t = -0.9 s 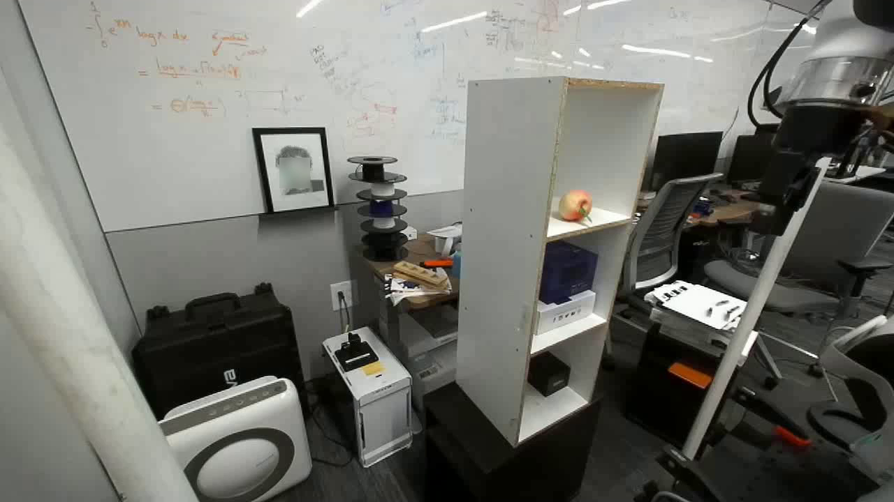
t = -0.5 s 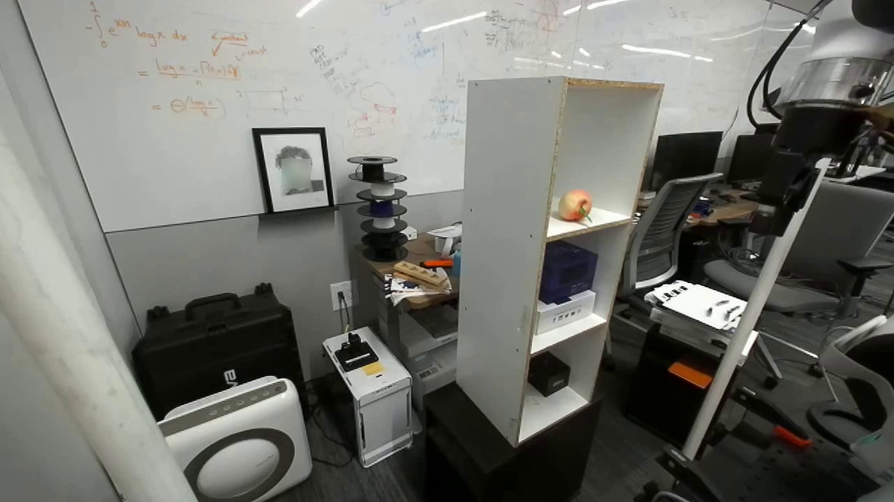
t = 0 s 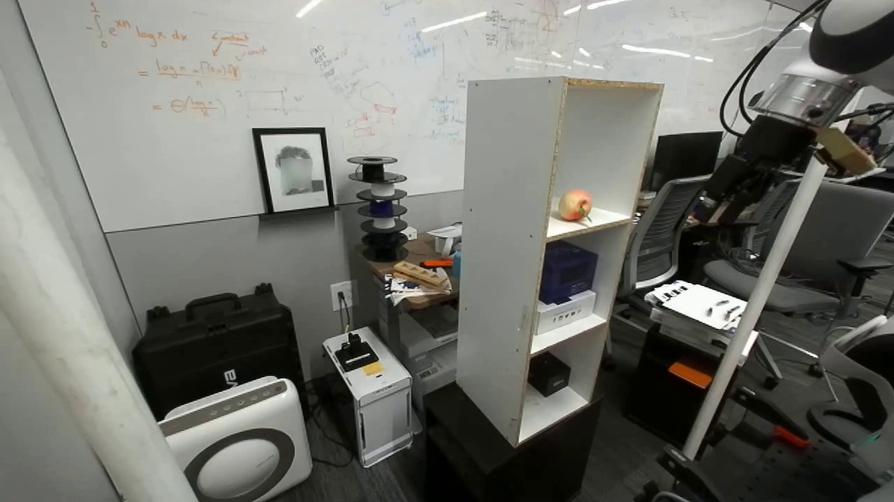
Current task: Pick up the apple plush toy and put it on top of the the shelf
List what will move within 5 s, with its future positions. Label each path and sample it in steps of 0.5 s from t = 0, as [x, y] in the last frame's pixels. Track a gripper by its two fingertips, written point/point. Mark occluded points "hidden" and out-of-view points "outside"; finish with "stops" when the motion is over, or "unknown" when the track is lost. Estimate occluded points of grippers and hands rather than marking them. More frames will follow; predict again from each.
apple plush toy: [576, 206] [576, 206] [576, 206] [576, 206] [574, 205] [617, 213] [663, 186] [687, 94] [653, 51] [616, 58] [604, 60]
gripper: [724, 224]/[701, 223] [663, 232]/[634, 232] [619, 222]/[589, 223] [601, 207]/[570, 205] [585, 211]/[560, 210] [607, 216]/[583, 217] [683, 206]/[661, 204] [709, 99]/[685, 85] [667, 52]/[641, 32] [608, 78]/[582, 61] [607, 80]/[573, 60]

